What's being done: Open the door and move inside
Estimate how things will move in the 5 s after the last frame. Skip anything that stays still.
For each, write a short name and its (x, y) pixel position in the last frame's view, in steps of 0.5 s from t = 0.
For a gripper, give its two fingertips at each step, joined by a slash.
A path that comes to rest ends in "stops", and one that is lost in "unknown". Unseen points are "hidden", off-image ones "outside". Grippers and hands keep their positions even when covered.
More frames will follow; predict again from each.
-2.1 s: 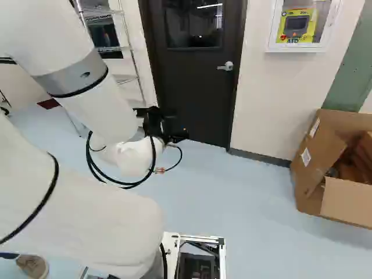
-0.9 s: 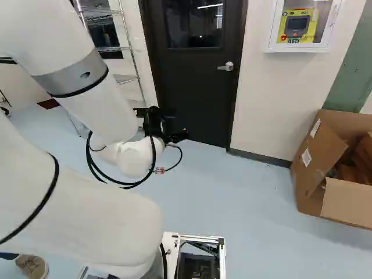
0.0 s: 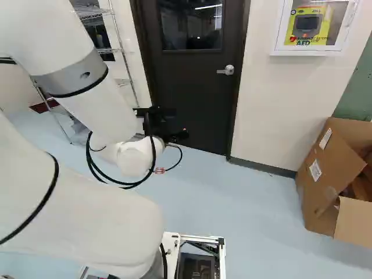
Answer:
dark door with window and silver handle: (192, 71) (182, 74) (162, 76) (160, 79) (153, 82) (154, 86) (157, 88) stops
black two-finger gripper: (163, 129)/(188, 133) (163, 129)/(188, 133) (163, 129)/(188, 133) (163, 129)/(188, 133) (163, 129)/(188, 133) (163, 129)/(188, 133) (164, 129)/(188, 132) (165, 123)/(189, 126) (166, 115)/(190, 118) (167, 107)/(190, 110) (169, 98)/(192, 101)

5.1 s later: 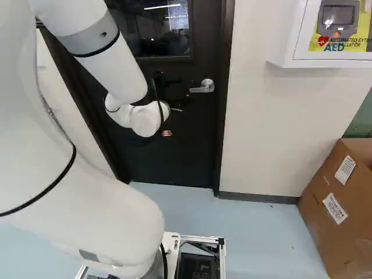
black two-finger gripper: (169, 96)/(192, 99) (171, 88)/(194, 90) (174, 80)/(195, 82) (176, 79)/(196, 80) (177, 80)/(197, 81) (178, 85)/(198, 86) (178, 91)/(198, 93) (179, 97)/(198, 99) (181, 103)/(200, 105) (182, 108)/(201, 109) (183, 107)/(201, 109)

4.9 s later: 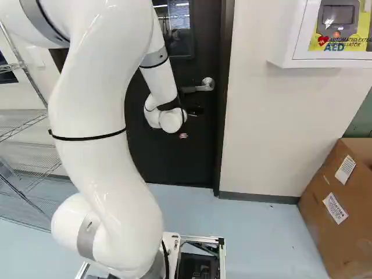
black two-finger gripper: (183, 108)/(201, 109) (184, 106)/(202, 108) (185, 103)/(202, 105) (186, 100)/(202, 102) (187, 98)/(202, 100) (188, 96)/(202, 98) (186, 97)/(200, 98) (181, 98)/(196, 100) (175, 99)/(190, 101) (168, 100)/(184, 101) (162, 100)/(178, 101)

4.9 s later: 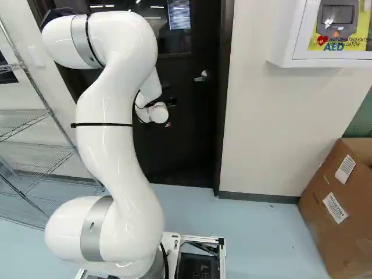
black two-finger gripper: (163, 100)/(178, 102) (159, 99)/(174, 100) (157, 97)/(172, 99) (156, 97)/(170, 98) (155, 97)/(169, 99) (155, 98)/(170, 100) (157, 101)/(173, 102) (159, 103)/(176, 104) (162, 105)/(179, 107) (164, 109)/(183, 111) (165, 113)/(185, 116)

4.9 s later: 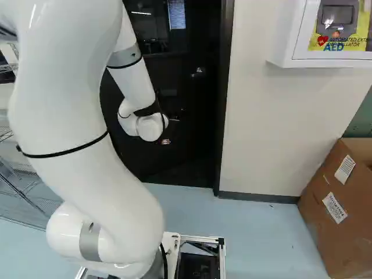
dark door with window and silver handle: (150, 80) (150, 80) (151, 80) (137, 82) (123, 84) (117, 87) (117, 90) (119, 93) (122, 96) (124, 99) (124, 100)

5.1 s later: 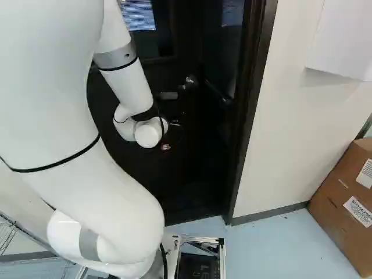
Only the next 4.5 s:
dark door with window and silver handle: (124, 100) (124, 100) (124, 100) (124, 100) (123, 100) (120, 99) (117, 99) (113, 98) (109, 97) (103, 96)
black two-finger gripper: (165, 116)/(187, 119) (167, 114)/(188, 117) (165, 113)/(185, 116) (163, 112)/(182, 116) (160, 111)/(178, 115) (154, 111)/(172, 114) (148, 110)/(166, 113) (142, 109)/(160, 111) (136, 109)/(154, 110) (129, 108)/(147, 109)

